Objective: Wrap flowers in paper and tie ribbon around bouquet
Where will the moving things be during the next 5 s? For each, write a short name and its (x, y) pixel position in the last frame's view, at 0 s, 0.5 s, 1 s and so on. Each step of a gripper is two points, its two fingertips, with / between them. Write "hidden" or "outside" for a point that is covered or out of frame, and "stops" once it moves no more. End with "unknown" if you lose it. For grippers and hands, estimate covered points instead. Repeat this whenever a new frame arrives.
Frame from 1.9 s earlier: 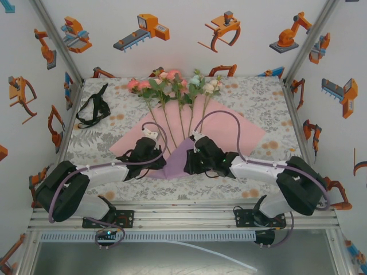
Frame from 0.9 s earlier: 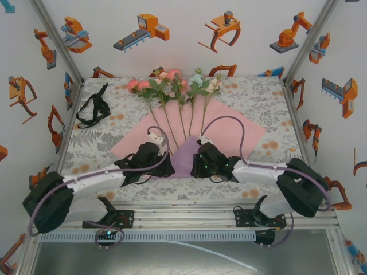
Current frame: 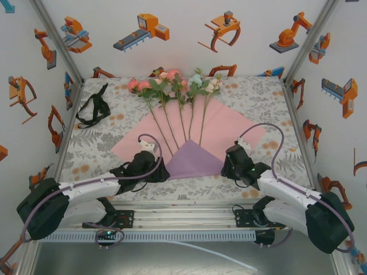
pink and purple wrapping paper: (189, 140) (189, 140) (189, 140) (193, 140) (194, 139) (194, 139) (196, 138) (197, 137) (198, 136) (199, 138) (205, 136)
robot's left gripper: (159, 165)/(167, 165) (134, 148)/(146, 143) (106, 155)/(118, 145) (122, 145)/(132, 135) (128, 142)/(137, 133) (130, 147)/(133, 145) (131, 138)/(131, 138) (139, 129)/(139, 129) (138, 127)/(138, 127) (140, 133)/(140, 133) (155, 119)/(155, 119)
robot's right gripper: (225, 163)/(232, 165) (203, 150)/(215, 150) (186, 144)/(198, 141) (177, 151)/(188, 149) (179, 152)/(189, 151) (176, 154)/(185, 152) (175, 157)/(176, 157) (173, 157)/(176, 156) (176, 162)/(178, 161) (170, 165)/(174, 164) (168, 165)/(172, 163)

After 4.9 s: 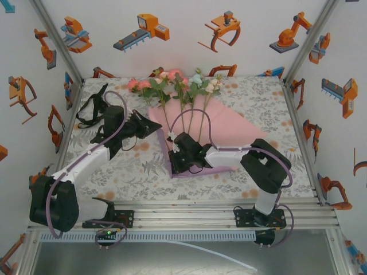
robot's left gripper: (153, 118)/(153, 118) (155, 119)/(155, 119) (159, 121)/(159, 121) (162, 120)/(166, 115) (140, 117)/(149, 111) (158, 125)/(163, 122) (162, 121)/(167, 118) (140, 110)/(151, 103) (152, 120)/(158, 117) (155, 120)/(160, 118) (157, 116)/(161, 113)
robot's right gripper: (168, 165)/(172, 163) (170, 163)/(175, 162) (162, 162)/(172, 160) (171, 160)/(174, 160) (176, 162)/(179, 162) (178, 161)/(186, 160) (181, 155)/(183, 156) (184, 156)/(185, 156) (186, 157)/(189, 158) (188, 147)/(195, 147) (175, 161)/(178, 160)

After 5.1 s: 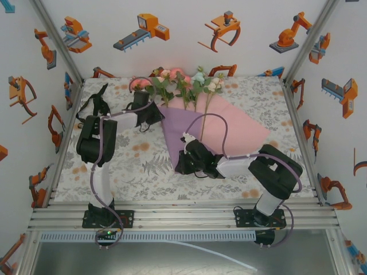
robot's left gripper: (156, 112)/(160, 110) (147, 106)/(147, 105) (160, 117)/(160, 117) (161, 114)/(161, 114) (158, 110)/(158, 110) (146, 99)/(146, 99) (165, 123)/(165, 123) (173, 135)/(173, 135) (187, 142)/(187, 142) stops
robot's right gripper: (176, 161)/(178, 161) (175, 162)/(177, 161) (175, 160)/(178, 160) (167, 140)/(170, 140) (174, 152)/(176, 152) (174, 154)/(176, 154) (173, 146)/(176, 146) (185, 153)/(188, 153) (233, 126)/(250, 134) (254, 132)/(269, 144) (248, 130)/(258, 142)

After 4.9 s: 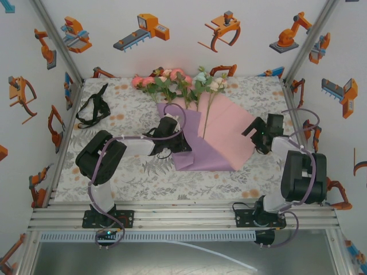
robot's left gripper: (189, 141)/(189, 141) (190, 142)/(190, 142) (190, 141)/(190, 141) (191, 140)/(191, 140) (191, 135)/(193, 134) (161, 127)/(163, 126) (177, 143)/(178, 142) (179, 141)/(180, 141) (179, 140)/(180, 140) (178, 139)/(179, 138) (161, 125)/(167, 122)
robot's right gripper: (250, 129)/(262, 141) (239, 140)/(247, 154) (230, 150)/(237, 162) (221, 154)/(228, 160) (229, 155)/(229, 155) (226, 153)/(230, 154) (216, 147)/(228, 152) (219, 147)/(233, 152) (208, 132)/(221, 136) (184, 145)/(191, 149) (184, 139)/(184, 139)

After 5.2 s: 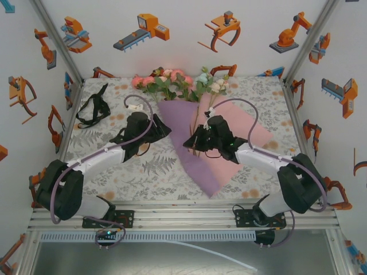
pink and purple wrapping paper: (210, 137) (212, 141) (210, 141) (209, 140) (207, 139) (203, 140) (196, 144) (192, 147) (192, 145) (193, 142) (193, 142)
robot's left gripper: (157, 125)/(165, 122) (163, 133)/(172, 130) (165, 134)/(173, 131) (165, 133)/(173, 131) (156, 124)/(167, 124) (147, 129)/(161, 135) (145, 144)/(161, 148) (143, 148)/(160, 149) (142, 147)/(159, 148) (152, 147)/(167, 154) (161, 149)/(175, 162)
robot's right gripper: (188, 136)/(188, 136) (198, 143)/(198, 143) (187, 155)/(201, 154) (198, 188)/(210, 183) (194, 170)/(194, 170) (187, 177)/(196, 158) (189, 200)/(199, 181) (190, 204)/(191, 182) (186, 200)/(186, 190) (190, 176)/(190, 176) (194, 169)/(194, 169)

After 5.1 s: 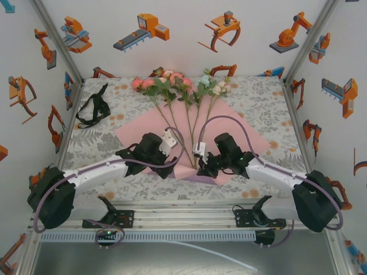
robot's left gripper: (161, 150)/(175, 163) (177, 157)/(177, 157) (172, 152)/(172, 152) (166, 147)/(173, 149) (164, 145)/(173, 149) (168, 149)/(177, 153) (172, 153)/(176, 154) (175, 148)/(175, 148) (167, 142)/(172, 143) (171, 161)/(173, 161) (166, 163)/(168, 163)
robot's right gripper: (193, 169)/(193, 169) (190, 173)/(195, 159) (198, 159)/(199, 158) (199, 152)/(199, 152) (205, 158)/(206, 158) (210, 160)/(211, 160) (201, 153)/(212, 150) (183, 162)/(192, 160) (186, 162)/(195, 160) (185, 161)/(195, 159) (208, 164)/(219, 165)

